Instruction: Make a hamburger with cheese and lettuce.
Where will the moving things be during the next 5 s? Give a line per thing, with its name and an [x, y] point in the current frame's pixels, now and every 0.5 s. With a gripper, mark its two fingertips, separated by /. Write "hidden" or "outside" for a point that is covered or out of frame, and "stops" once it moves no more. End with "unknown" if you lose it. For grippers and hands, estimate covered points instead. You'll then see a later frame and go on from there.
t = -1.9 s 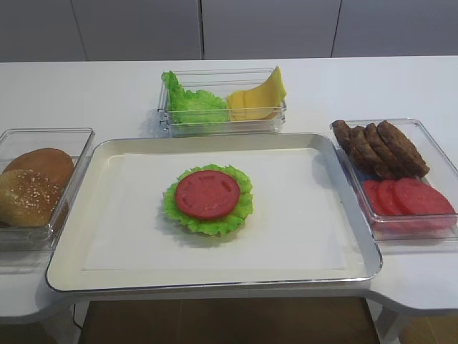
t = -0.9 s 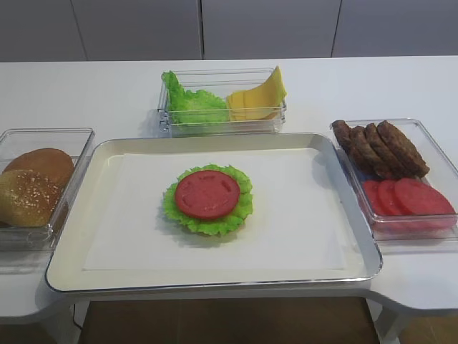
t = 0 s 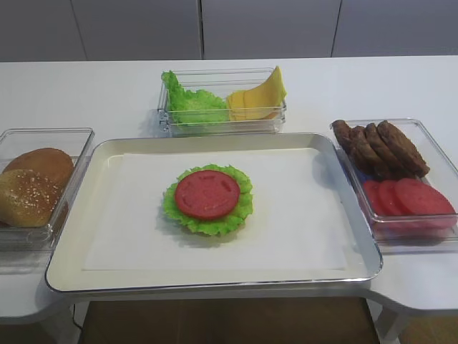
robot's right gripper: outside outside [385, 96]/[417, 97] [329, 110]/[358, 109] [327, 129]/[355, 127] [326, 134]/[353, 132] [324, 134]/[352, 132] [322, 136]/[349, 134] [322, 138]/[349, 136] stops

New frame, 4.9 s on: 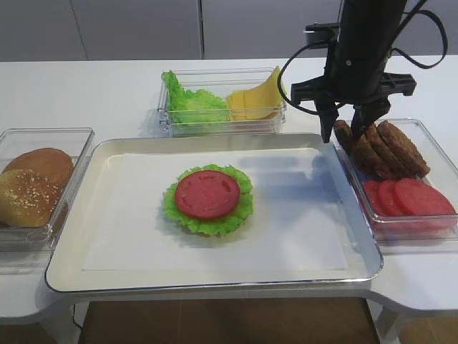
brown meat patty: [348, 143] [348, 143] [348, 144] [351, 144] [349, 140] [346, 134] [343, 124] [341, 113] [339, 100] [302, 106] [269, 123]
robot's right gripper: [325, 138]/[351, 136] [325, 140]/[351, 138] [324, 141]/[350, 138] [333, 140]/[346, 139] [331, 124]/[341, 123] [329, 121]/[338, 120] [330, 110]/[340, 109] [332, 94]/[341, 93] [330, 79]/[340, 79] [290, 87]/[300, 86] [252, 111]/[262, 110]

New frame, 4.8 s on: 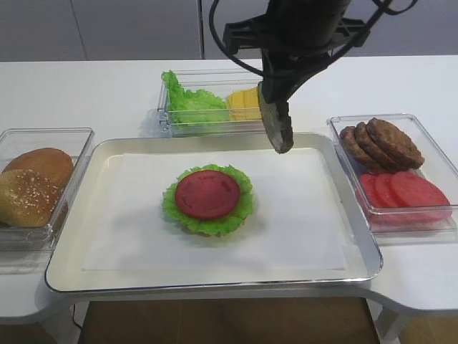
brown meat patty: [276, 116] [259, 133] [242, 149] [240, 152] [238, 157] [237, 160] [236, 160] [236, 161] [238, 160] [240, 153] [242, 148]
robot's right gripper: [266, 97]/[276, 96] [235, 127]/[245, 126] [229, 130]/[240, 129] [227, 135]/[237, 134] [225, 140]/[236, 139] [224, 140]/[235, 139] [223, 141]/[233, 140] [222, 141]/[232, 140] [222, 141]/[232, 140] [231, 137]/[241, 136] [229, 129]/[239, 128]

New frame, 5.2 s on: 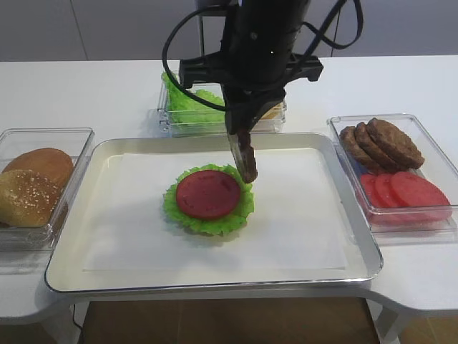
brown meat patty: [242, 148] [241, 150] [239, 155] [238, 156] [238, 156] [233, 162] [226, 170] [218, 179] [211, 187] [204, 195] [203, 197]
red tomato slice: [208, 194] [208, 194] [208, 194] [208, 194] [208, 194] [205, 195] [202, 197] [199, 198] hidden hidden hidden
green lettuce leaf: [209, 200] [209, 200] [209, 200] [209, 200] [209, 200] [206, 201] [202, 203] stops
robot's right gripper: [229, 129]/[239, 128] [229, 136]/[239, 134] [226, 137]/[236, 136] [225, 137]/[235, 136] [225, 137]/[235, 136] [217, 143]/[227, 141] [206, 157]/[217, 155] [195, 170]/[205, 166] [191, 173]/[203, 168] [178, 182]/[202, 175] [162, 181]/[203, 170]

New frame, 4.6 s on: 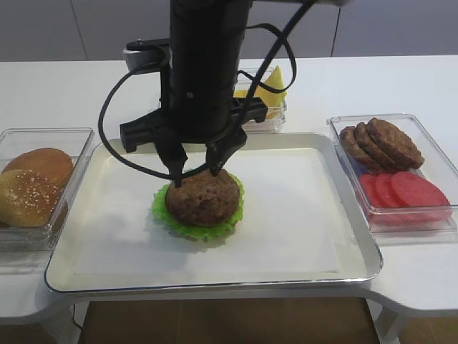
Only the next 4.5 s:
robot's right gripper: [173, 184]/[206, 174] [158, 170]/[199, 160] [177, 146]/[216, 133] [285, 40]/[325, 37] [451, 21]/outside outside outside stops

